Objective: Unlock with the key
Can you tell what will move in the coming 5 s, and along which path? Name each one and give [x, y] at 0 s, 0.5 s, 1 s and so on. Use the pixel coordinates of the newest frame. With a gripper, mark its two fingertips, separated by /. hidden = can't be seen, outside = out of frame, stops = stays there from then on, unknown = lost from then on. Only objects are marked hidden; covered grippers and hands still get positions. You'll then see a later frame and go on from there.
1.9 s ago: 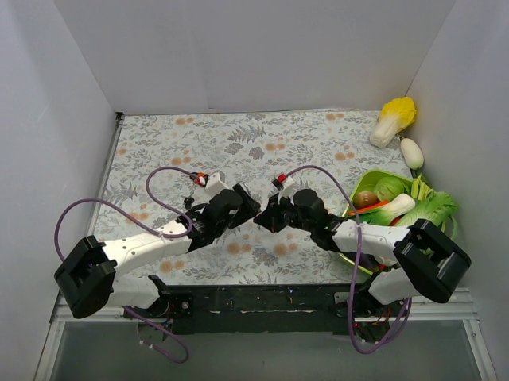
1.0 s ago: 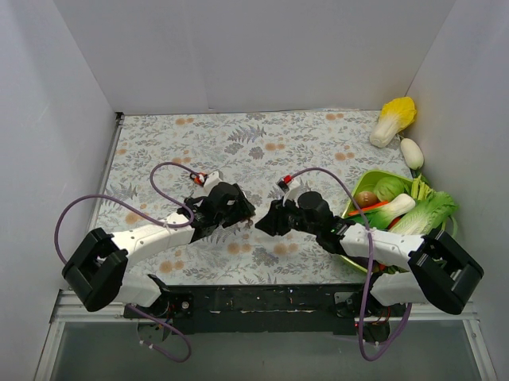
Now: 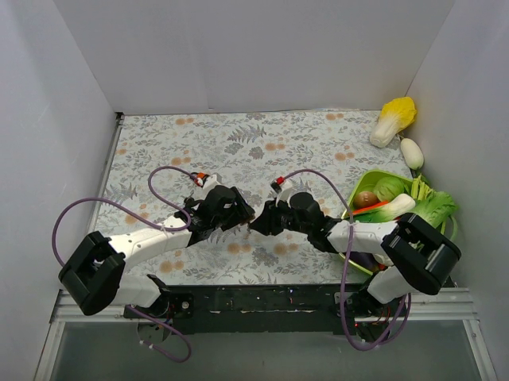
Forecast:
brass padlock with long shackle: [246, 209] [245, 209] [245, 208] [245, 207] [246, 203] [247, 196] [250, 189] [254, 184] [258, 186] [255, 191] [260, 199]
small silver keys: [250, 227] [250, 227] [250, 227] [251, 226] [254, 225] [254, 219] [256, 216] [258, 216] [261, 217] [256, 220] [249, 225]
robot's left gripper: [239, 217]/[253, 210] [238, 218]/[252, 210] [238, 218]/[252, 210] [239, 218]/[253, 210] [243, 216]/[255, 208] [245, 207]/[257, 202] [250, 200]/[261, 199] [254, 197]/[265, 197] [254, 200]/[266, 199] [245, 202]/[258, 199] [251, 210]/[260, 216]
robot's right gripper: [249, 225]/[253, 223] [248, 224]/[250, 223] [248, 224]/[248, 224] [249, 222]/[249, 222] [252, 219]/[252, 219] [253, 213]/[253, 213] [256, 208]/[256, 208] [258, 207]/[258, 207] [260, 209]/[260, 209] [271, 224]/[276, 219] [270, 208]/[275, 194]

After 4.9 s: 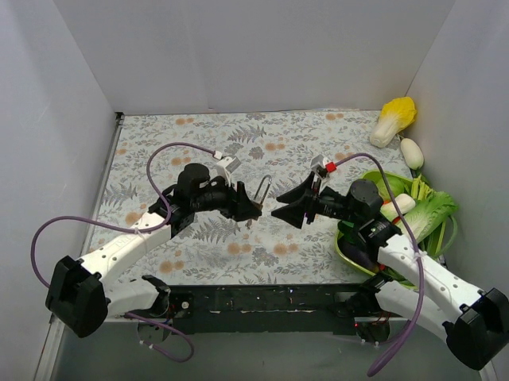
brass padlock with long shackle: [260, 197] [260, 214] [260, 218] [260, 215] [255, 222] [253, 227] [249, 223] [254, 211] [262, 199] [266, 193] [267, 190]
small silver keys: [250, 221] [244, 243] [241, 244] [238, 234] [234, 240] [234, 244] [235, 238] [243, 226] [254, 211] [256, 206] [258, 204]
robot's left gripper: [251, 206]/[261, 211] [253, 223]/[255, 231] [252, 225]/[252, 233] [248, 218]/[252, 227] [236, 218]/[248, 227] [233, 229]/[247, 235] [230, 224]/[246, 226] [240, 215]/[256, 216] [249, 198]/[265, 199] [252, 192]/[269, 193] [253, 186]/[278, 190]
robot's right gripper: [271, 212]/[276, 199] [266, 209]/[268, 192] [266, 214]/[266, 201] [268, 211]/[268, 211] [262, 212]/[262, 212] [261, 220]/[261, 220] [272, 214]/[280, 211] [284, 212]/[294, 210] [293, 212]/[305, 209] [299, 217]/[311, 214] [300, 219]/[313, 216]

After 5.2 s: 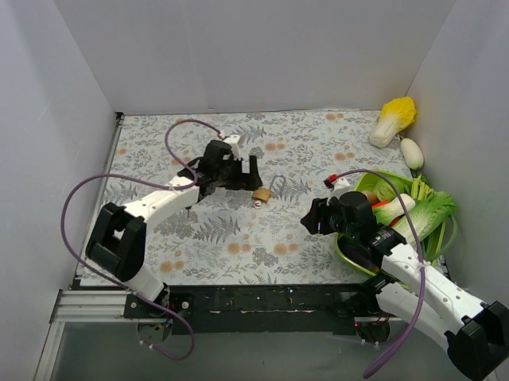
black-headed keys: [188, 205] [188, 205] [188, 205] hidden hidden [202, 201] [202, 201] [202, 201] [202, 201] [207, 205] [226, 191]
robot's left gripper: [237, 181]/[262, 183] [170, 205]/[192, 192] [177, 205]/[192, 197] [200, 206]/[212, 202] [206, 199]/[228, 193] [160, 175]/[181, 162] [156, 173]/[179, 160] [159, 173]/[180, 161] [159, 173]/[181, 161] [169, 170]/[188, 161] [199, 172]/[211, 171]
robot's right gripper: [301, 220]/[313, 217] [300, 220]/[311, 217] [300, 221]/[310, 219] [299, 222]/[308, 220] [294, 224]/[303, 221] [237, 207]/[244, 201] [209, 206]/[214, 199] [204, 206]/[207, 198] [201, 204]/[202, 200] [208, 208]/[209, 205] [228, 192]/[231, 189]

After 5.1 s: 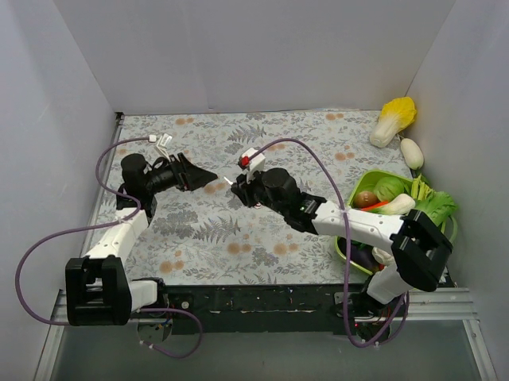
black-headed keys: [232, 185] [231, 193] [231, 194] [228, 194] [229, 195] [233, 201] [239, 209] [240, 211] [243, 213] [254, 214] [273, 211]
robot's left gripper: [207, 174]/[217, 175] [226, 187]/[230, 186] [226, 185]/[229, 185] [227, 185]/[228, 185] [227, 184]/[228, 184] [231, 190]/[231, 190] [239, 196]/[239, 196] [240, 199]/[241, 199] [240, 198]/[240, 200] [206, 179]/[226, 175] [186, 189]/[203, 186]
robot's right gripper: [232, 188]/[236, 185] [228, 194]/[231, 191] [230, 192]/[234, 189] [228, 196]/[231, 193] [228, 196]/[232, 193] [248, 189]/[261, 177] [241, 217]/[247, 205] [236, 215]/[240, 207] [236, 210]/[236, 210] [260, 206]/[260, 206] [274, 207]/[274, 207]

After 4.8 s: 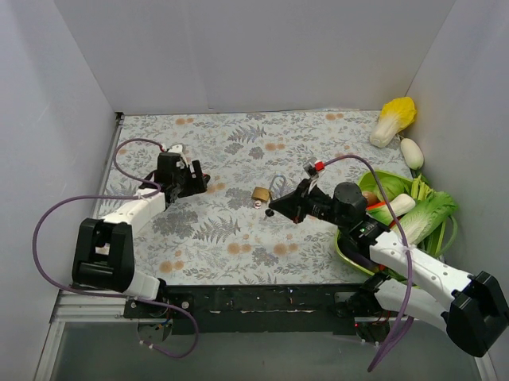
black-headed keys: [270, 210] [281, 215] [281, 218] [282, 214] [283, 214] [284, 215] [272, 212] hidden hidden hidden hidden
robot's left gripper: [186, 190]/[206, 185] [188, 189]/[203, 188] [189, 186]/[203, 184] [180, 184]/[195, 183] [187, 175]/[207, 173] [187, 174]/[210, 168] [203, 165]/[224, 154] [229, 204]/[243, 186] [237, 211]/[246, 197] [239, 207]/[244, 200] [241, 207]/[242, 205]
robot's right gripper: [270, 203]/[270, 203] [278, 212]/[278, 212] [280, 210]/[280, 210] [281, 212]/[281, 212] [283, 211]/[283, 211] [283, 213]/[283, 213] [272, 212]/[272, 212] [249, 206]/[249, 206] [243, 211]/[243, 211] stops

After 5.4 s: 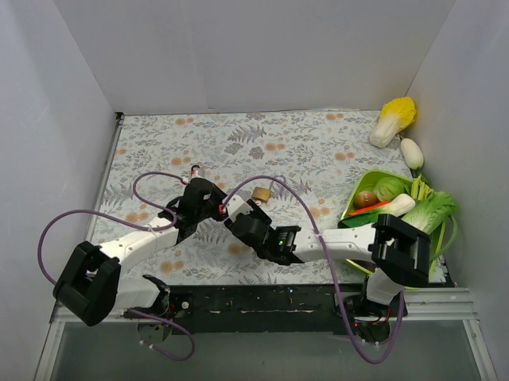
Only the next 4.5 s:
black-headed keys: hidden [246, 211] [248, 220] [247, 221] [246, 224] [248, 225] [264, 219] [276, 218] [277, 223] [278, 228]
robot's left gripper: [240, 204]/[241, 203] [242, 196]/[243, 195] [250, 207]/[250, 208] [250, 209]/[250, 210] [250, 210]/[250, 211] [243, 198]/[251, 211] [207, 181]/[230, 177] [187, 179]/[214, 175] [185, 178]/[206, 175] [192, 181]/[205, 179]
robot's right gripper: [241, 221]/[252, 211] [257, 216]/[267, 205] [252, 225]/[254, 216] [243, 230]/[244, 224] [244, 226]/[244, 224] [245, 224]/[245, 224] [264, 219]/[264, 219] [276, 221]/[276, 221] [278, 226]/[278, 226] [277, 229]/[277, 229]

